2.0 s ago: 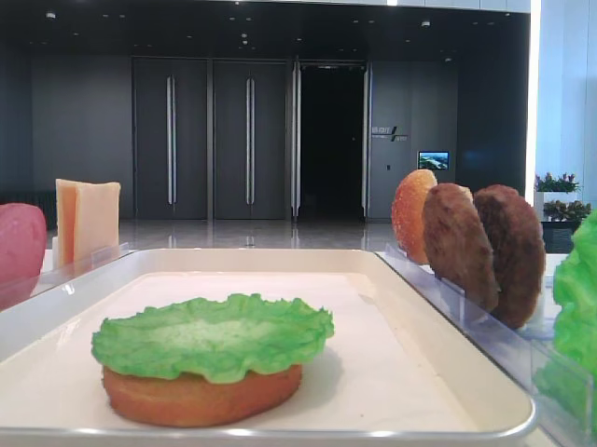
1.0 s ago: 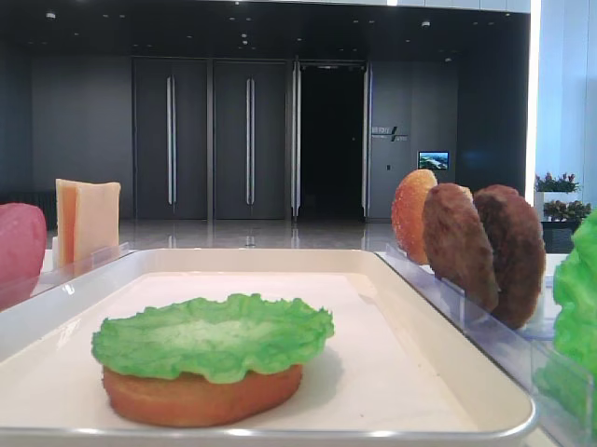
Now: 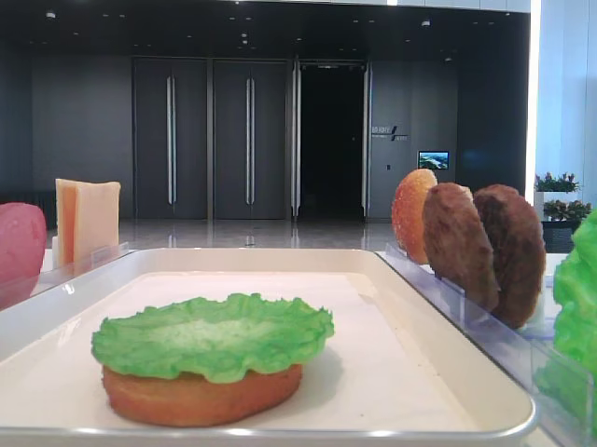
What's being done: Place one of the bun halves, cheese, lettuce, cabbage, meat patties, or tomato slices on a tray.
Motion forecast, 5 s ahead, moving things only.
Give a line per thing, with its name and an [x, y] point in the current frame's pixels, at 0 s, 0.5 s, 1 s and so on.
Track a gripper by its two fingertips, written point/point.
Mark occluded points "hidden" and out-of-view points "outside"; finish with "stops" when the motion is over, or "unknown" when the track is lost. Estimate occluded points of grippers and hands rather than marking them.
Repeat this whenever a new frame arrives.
black gripper: outside outside outside outside [0, 91]/[34, 87] [0, 106]/[85, 101] [6, 157]/[106, 154] [3, 192]/[95, 189] [0, 226]/[84, 223] [0, 228]/[73, 226] [0, 230]/[63, 229]

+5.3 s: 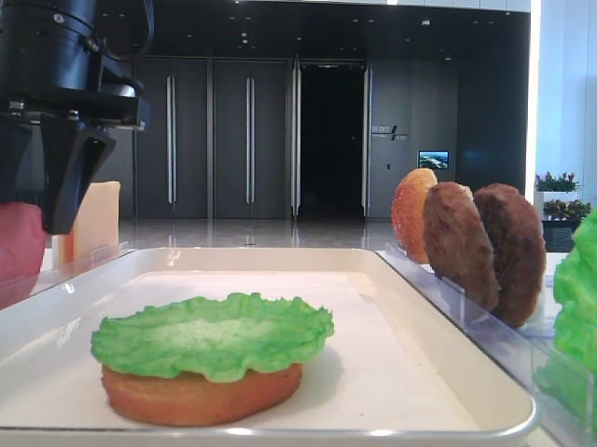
red tomato slice: [14, 257] [18, 259] [18, 258] [20, 253] [35, 220] [43, 177] [46, 137] [81, 88] [132, 115] [186, 178] [230, 224]
black gripper: [0, 231]/[57, 230] [16, 231]/[38, 228] [16, 231]/[38, 228] [16, 222]/[39, 219] [25, 179]/[49, 176] [29, 131]/[53, 127] [27, 90]/[50, 83] [54, 39]/[78, 29] [90, 61]/[119, 48] [135, 128]/[163, 109] [178, 182]/[202, 159]

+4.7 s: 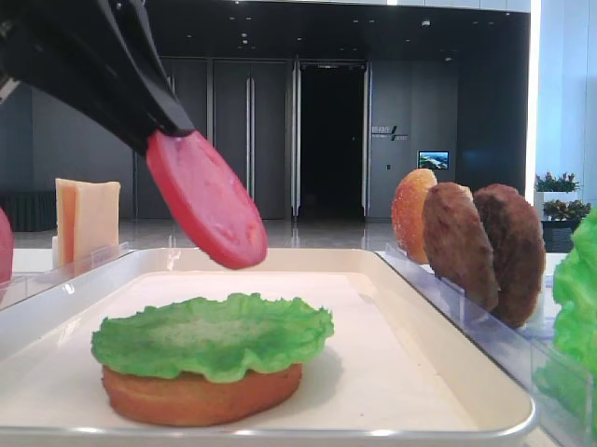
red tomato slice: [207, 198] [242, 238] [256, 260] [260, 264] [262, 273] [264, 279] [250, 286] [228, 318] [224, 326] stops
black gripper: [155, 152]/[180, 130] [191, 197]/[213, 174] [204, 221]/[227, 196] [208, 225]/[231, 199] [207, 235]/[231, 209] [205, 243]/[230, 217] [179, 260]/[245, 199] [102, 230]/[177, 176] [14, 134]/[42, 99] outside outside

